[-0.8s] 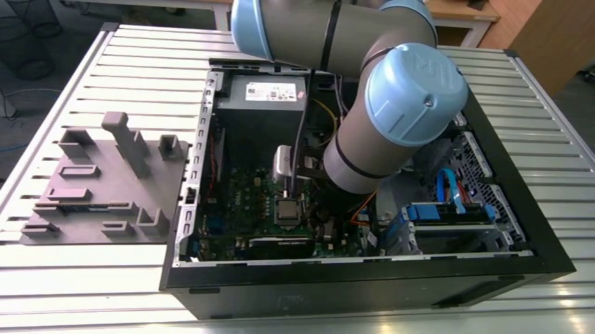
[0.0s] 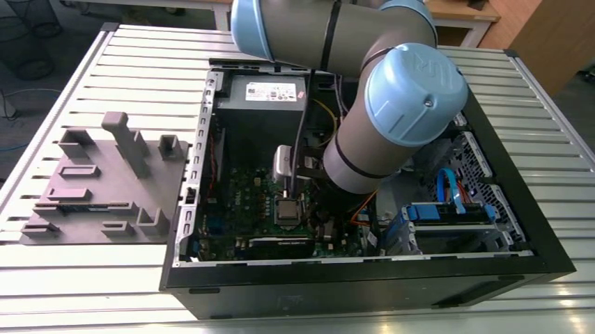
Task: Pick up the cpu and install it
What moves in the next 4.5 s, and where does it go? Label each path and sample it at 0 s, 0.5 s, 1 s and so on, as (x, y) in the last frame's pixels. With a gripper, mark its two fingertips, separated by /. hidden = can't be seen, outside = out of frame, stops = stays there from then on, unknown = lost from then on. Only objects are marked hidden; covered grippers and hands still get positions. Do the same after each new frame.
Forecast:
gripper: (312, 225)/(312, 226) (312, 225)/(312, 226) (311, 225)/(311, 226) (309, 225)/(309, 226) (309, 222)/(309, 222) (310, 218)/(310, 218) (311, 211)/(311, 212) (313, 204)/(313, 205) (314, 196)/(314, 197) (316, 188)/(316, 189)

